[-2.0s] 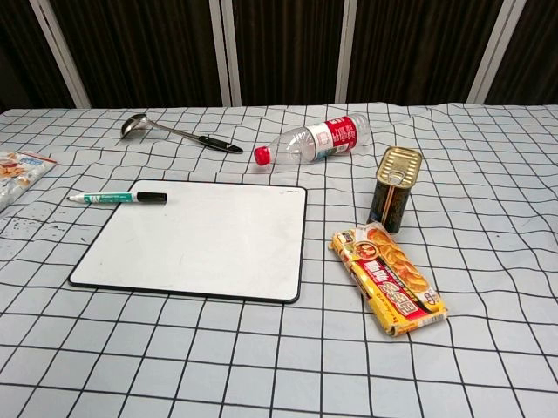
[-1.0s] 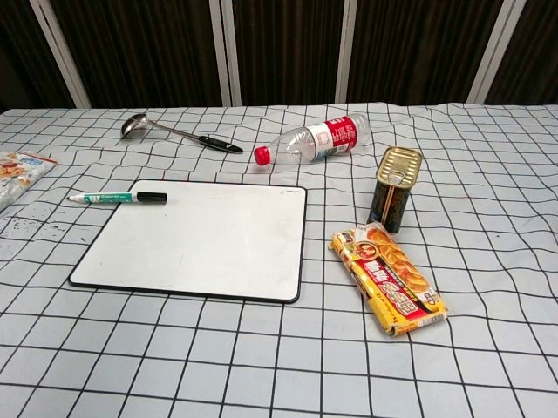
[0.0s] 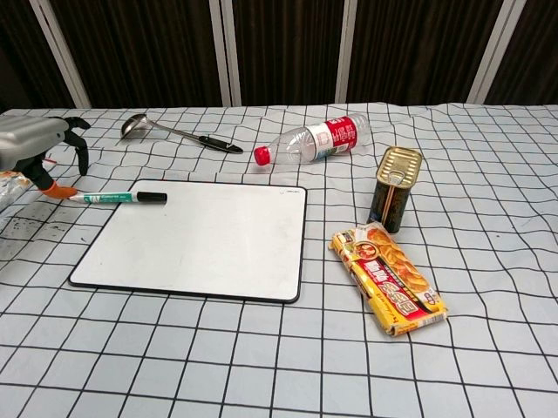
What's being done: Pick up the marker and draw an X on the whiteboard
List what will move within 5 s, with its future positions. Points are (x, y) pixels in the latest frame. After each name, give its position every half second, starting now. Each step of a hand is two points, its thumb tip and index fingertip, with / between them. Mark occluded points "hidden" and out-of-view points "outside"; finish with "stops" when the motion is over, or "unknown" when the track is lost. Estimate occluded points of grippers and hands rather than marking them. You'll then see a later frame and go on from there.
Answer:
green and white marker with black cap: (119, 198) (119, 198) (122, 194) (137, 178) (180, 164) (226, 179) (248, 187) (231, 192) (195, 169) (204, 154) (229, 174)
five-fingered robot hand: (76, 192)/(84, 173) (106, 201)/(114, 184) (125, 202)/(131, 185) (142, 187)/(143, 170) (187, 172)/(183, 155) (234, 187)/(226, 169) (254, 196)/(247, 178) (237, 201)/(232, 182) (201, 177)/(197, 160) (211, 162)/(204, 144) (236, 182)/(230, 164)

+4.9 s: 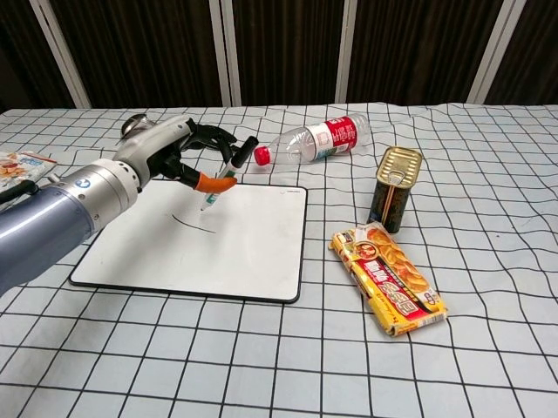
green and white marker with black cap: (228, 172) (232, 179) (220, 188) (178, 192) (150, 152) (206, 169) (230, 181) (237, 186) (235, 179) (219, 138) (132, 179)
five-fingered robot hand: (235, 181)/(229, 163) (239, 188)/(233, 169) (226, 197)/(221, 179) (184, 200)/(178, 181) (158, 162)/(149, 141) (213, 178)/(205, 159) (237, 188)/(231, 171) (244, 193)/(237, 175) (242, 187)/(236, 169) (225, 147)/(220, 127) (136, 190)/(139, 174)

